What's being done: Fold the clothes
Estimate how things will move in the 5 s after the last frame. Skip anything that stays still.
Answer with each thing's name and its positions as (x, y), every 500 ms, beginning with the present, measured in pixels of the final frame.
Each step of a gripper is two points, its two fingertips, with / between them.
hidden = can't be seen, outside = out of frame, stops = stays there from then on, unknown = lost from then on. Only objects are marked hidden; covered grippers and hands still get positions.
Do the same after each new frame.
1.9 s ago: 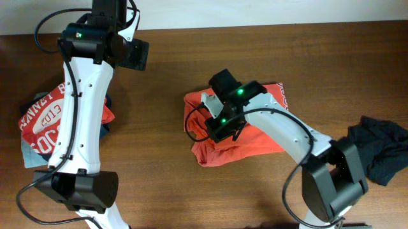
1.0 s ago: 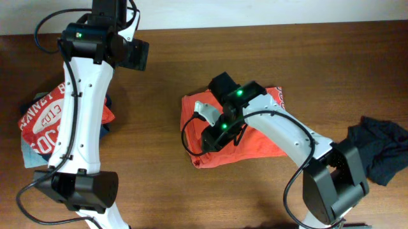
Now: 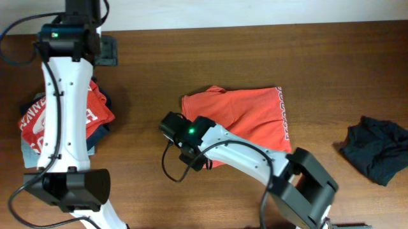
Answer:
robot's left gripper: (74, 55)/(106, 55) (73, 57)/(106, 56) (73, 57)/(106, 57) (120, 55)/(140, 60) (194, 79)/(199, 84) (198, 104)/(203, 108) (181, 95)/(187, 98) (182, 81)/(191, 86) (208, 106)/(214, 110) (199, 104)/(205, 108) (174, 75)/(192, 85)
robot's right gripper: (196, 160)/(204, 149) (203, 158)/(203, 158) (185, 159)/(193, 150) (230, 121)/(236, 120) (265, 139)/(269, 140) (262, 144)/(266, 145) (276, 157)/(278, 158) (273, 141)/(275, 141) (258, 123)/(260, 123) (265, 138)/(265, 138) (268, 130)/(273, 131)

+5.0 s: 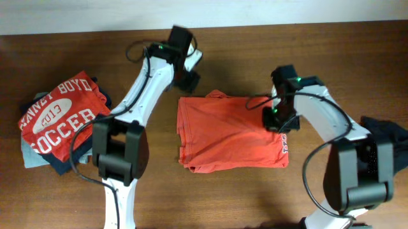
red soccer T-shirt with horse logo: (231, 132) (231, 132) (231, 132) (228, 133) (224, 133) (216, 134) (224, 134) (258, 125) (258, 124) (226, 132) (239, 134)
robot's left gripper: (174, 75)/(192, 85) (149, 36)/(178, 50) (132, 48)/(164, 61) (125, 47)/(157, 58) (125, 47)/(157, 58) (125, 45)/(157, 57) (126, 45)/(158, 56) stops
robot's right gripper: (268, 130)/(273, 131) (288, 105)/(307, 113) (279, 121)/(291, 129) (262, 121)/(270, 126) (257, 121)/(264, 127) (255, 123)/(262, 128) (253, 131)/(254, 132) (302, 115)/(302, 115) (280, 107)/(280, 107) (242, 118)/(243, 118) (277, 111)/(278, 111)

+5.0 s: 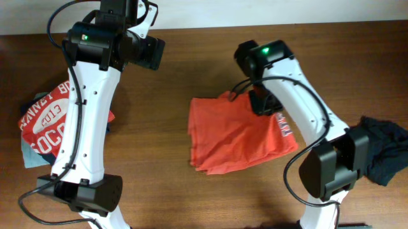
red soccer T-shirt with horse logo: (239, 134) (258, 128) (245, 127) (246, 126) (246, 126) (246, 126) (246, 126) (245, 127) (233, 120) stops
robot's left gripper: (126, 42)/(159, 54) (126, 41)/(159, 52) (126, 41)/(159, 52) (126, 41)/(159, 52) (159, 44)/(180, 56) (189, 54)/(208, 74) (218, 74)/(232, 92) (227, 96)/(237, 110) (206, 85)/(221, 97) (223, 48)/(240, 65) (222, 74)/(233, 87)
robot's right gripper: (277, 111)/(278, 111) (282, 103)/(283, 103) (236, 124)/(243, 121) (229, 127)/(238, 124) (262, 115)/(264, 115) (293, 87)/(304, 88) (279, 123)/(288, 125) (263, 146)/(268, 148) (270, 159)/(274, 161) (265, 135)/(273, 137) (260, 136)/(268, 138)

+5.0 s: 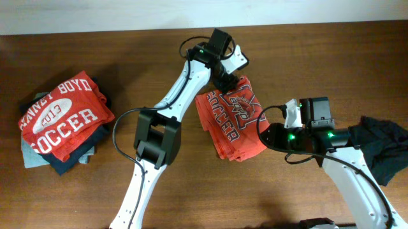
red soccer T-shirt with horse logo: (233, 119) (233, 120) (234, 121) (251, 116) (251, 116) (251, 116) (252, 117) (252, 119) (234, 102) (209, 83) (155, 46)
robot's left gripper: (222, 74)/(233, 87) (202, 92)/(212, 101) (194, 104)/(204, 112) (197, 109)/(207, 115) (204, 77)/(223, 82) (212, 93)/(231, 95) (223, 98)/(241, 101) (241, 110)/(246, 111) (238, 111)/(240, 111) (196, 74)/(199, 75) (142, 44)/(147, 44)
robot's right gripper: (260, 136)/(268, 138) (249, 129)/(256, 131) (256, 135)/(262, 137) (271, 112)/(281, 114) (270, 112)/(282, 114) (268, 120)/(277, 123) (268, 121)/(277, 123) (268, 121)/(277, 123) (270, 131)/(277, 132) (283, 100)/(293, 102) (283, 103)/(293, 105)

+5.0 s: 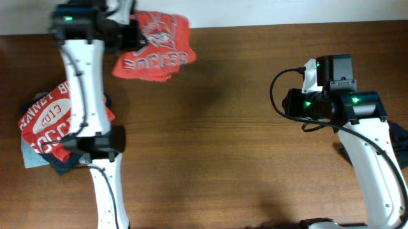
red soccer T-shirt with horse logo: (155, 46) (92, 46) (125, 40) (135, 66) (105, 77) (73, 99) (68, 114) (69, 116) (70, 118) (65, 117) (63, 117)
robot's left gripper: (142, 44)/(147, 44) (84, 42)/(89, 40) (114, 36)/(120, 35) (140, 71)/(146, 71) (85, 73)/(90, 71) (46, 116)/(49, 113) (30, 142)/(43, 124) outside/(4, 101) (51, 134)/(51, 134) (25, 116)/(42, 103) (50, 108)/(80, 113)
robot's right gripper: (283, 103)/(293, 105) (284, 104)/(293, 106) (284, 104)/(293, 106) (284, 104)/(293, 106) (284, 105)/(293, 106) (284, 105)/(293, 106) (284, 105)/(292, 106) (283, 105)/(292, 106) (283, 105)/(292, 106) (282, 104)/(294, 105) (305, 87)/(327, 85)

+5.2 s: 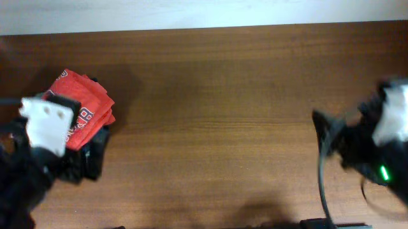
robot's left gripper: (60, 123)/(111, 139) (69, 151)/(120, 169) (72, 156)/(122, 174) (72, 156)/(123, 174) (72, 156)/(123, 174) (72, 156)/(123, 174) (72, 156)/(123, 174) (74, 142)/(125, 164) (114, 118)/(151, 141) (132, 151)/(162, 170) (133, 149)/(163, 168)
robot's right gripper: (315, 116)/(361, 108) (330, 154)/(380, 148) (331, 156)/(380, 151) (344, 126)/(398, 128) (303, 149)/(339, 154) (293, 148)/(325, 151) stops

